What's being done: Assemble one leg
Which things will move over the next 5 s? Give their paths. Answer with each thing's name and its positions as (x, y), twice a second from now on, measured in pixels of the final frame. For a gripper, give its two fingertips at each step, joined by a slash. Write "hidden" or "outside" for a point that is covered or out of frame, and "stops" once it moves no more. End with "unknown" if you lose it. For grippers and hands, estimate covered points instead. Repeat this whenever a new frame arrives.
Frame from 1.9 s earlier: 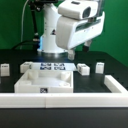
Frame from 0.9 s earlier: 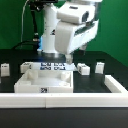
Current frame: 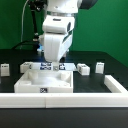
white square tabletop: (47, 81) (47, 81) (47, 81) (47, 81) (47, 82) (47, 82) (50, 82) (51, 83) (71, 83) (83, 85) (85, 85)
gripper: (56, 70)/(61, 63) (55, 71)/(56, 66) (55, 76)/(57, 70) (55, 80)/(57, 74) (56, 77)/(56, 76) (56, 77)/(56, 77) (55, 77)/(55, 76) (56, 77)/(56, 76) (74, 77)/(74, 77) (87, 80)/(86, 79) (87, 81)/(85, 78)

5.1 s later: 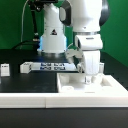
gripper: (88, 82)/(85, 77) (88, 83)/(84, 76) (89, 70)/(88, 65) (88, 69)/(88, 64) (84, 71)/(96, 67) (85, 70)/(100, 67) (87, 64)/(105, 63) (91, 63)/(108, 63) (91, 64)/(108, 65) (91, 62)/(108, 63) (91, 64)/(108, 64)

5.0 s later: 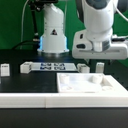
white table leg with tags: (100, 68) (100, 68) (100, 68) (100, 68) (100, 62) (100, 57) (101, 54) (102, 56) (102, 54) (104, 54) (109, 58)
gripper: (91, 64)/(108, 64) (93, 67)/(109, 68) (93, 68)/(108, 69) (97, 68)/(104, 68) (96, 61)/(104, 61) (96, 55)/(104, 55) (97, 53)/(105, 52) (99, 54)/(107, 53) (99, 51)/(107, 50) (100, 51)/(108, 50) (104, 54)/(113, 53)

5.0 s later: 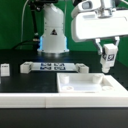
white table leg with tags: (109, 58) (110, 60) (111, 63) (112, 67) (111, 72) (110, 77) (109, 77) stops
gripper: (104, 54)/(113, 53) (102, 55)/(111, 54) (106, 57)/(115, 57) (106, 62)/(115, 61) (106, 68)/(115, 67) (105, 73)/(114, 72) (102, 74)/(117, 72) (99, 74)/(119, 72) (98, 69)/(118, 66) (102, 69)/(122, 65) (96, 71)/(117, 66)

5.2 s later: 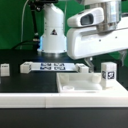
gripper: (96, 72)/(117, 67) (102, 70)/(116, 67) (104, 70)/(114, 68) (103, 70)/(115, 69) (104, 69)/(114, 70) (98, 69)/(120, 71) (97, 71)/(121, 69) (101, 72)/(120, 68) (106, 71)/(114, 69) (104, 71)/(114, 70) (104, 70)/(115, 71)

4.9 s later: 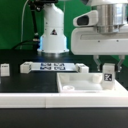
gripper: (104, 71)/(115, 71) (106, 70)/(115, 72) (99, 69)/(120, 72) (97, 71)/(122, 71) (99, 72)/(120, 69) (105, 71)/(114, 70) (104, 71)/(114, 70) (107, 70)/(117, 72) (109, 70)/(116, 72) (103, 69)/(121, 74) (99, 70)/(124, 72)

